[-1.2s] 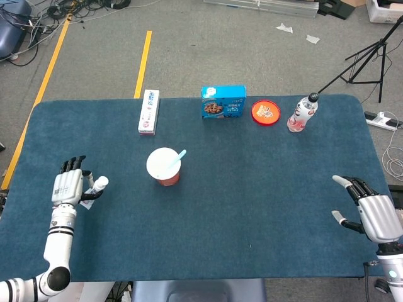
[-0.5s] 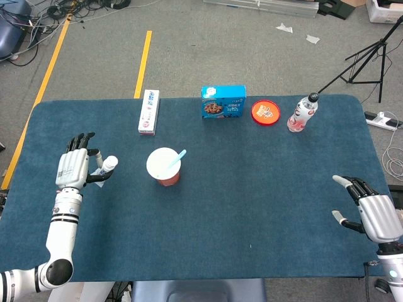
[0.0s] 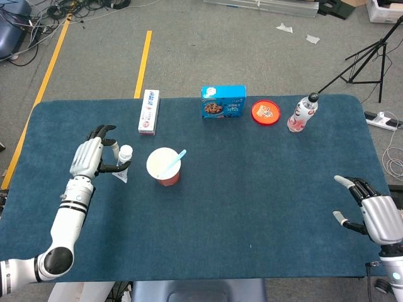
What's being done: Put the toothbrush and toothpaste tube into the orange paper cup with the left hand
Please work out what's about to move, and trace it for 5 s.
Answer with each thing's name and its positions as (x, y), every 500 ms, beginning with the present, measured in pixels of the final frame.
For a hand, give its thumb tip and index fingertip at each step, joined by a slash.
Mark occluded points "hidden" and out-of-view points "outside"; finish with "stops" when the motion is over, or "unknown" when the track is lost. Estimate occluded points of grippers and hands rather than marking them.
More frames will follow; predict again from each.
white toothpaste tube: (123, 162) (139, 155) (153, 152) (159, 146) (159, 151) (159, 155) (164, 160) (165, 162) (168, 164) stops
left hand: (130, 162)/(118, 156) (145, 155)/(132, 149) (159, 152)/(147, 145) (165, 146)/(153, 140) (165, 151)/(153, 145) (165, 155)/(153, 150) (169, 161)/(158, 156) (171, 164)/(160, 159) (174, 167)/(163, 162) stops

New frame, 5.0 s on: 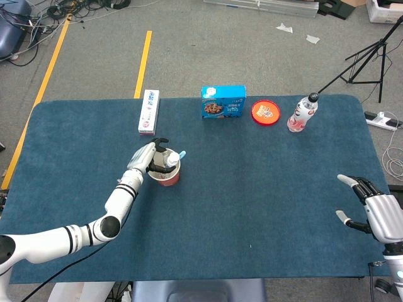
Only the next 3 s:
white toothpaste tube: (170, 164) (171, 164) (178, 157) (176, 157) (172, 159) stops
light blue toothbrush: (173, 164) (173, 164) (176, 153) (173, 152) (169, 154) stops
left hand: (176, 167)/(166, 162) (177, 167)/(166, 162) (178, 171)/(174, 147) (177, 172)/(173, 148) (172, 172)/(164, 137) (163, 175)/(154, 138) (130, 189)/(125, 147)

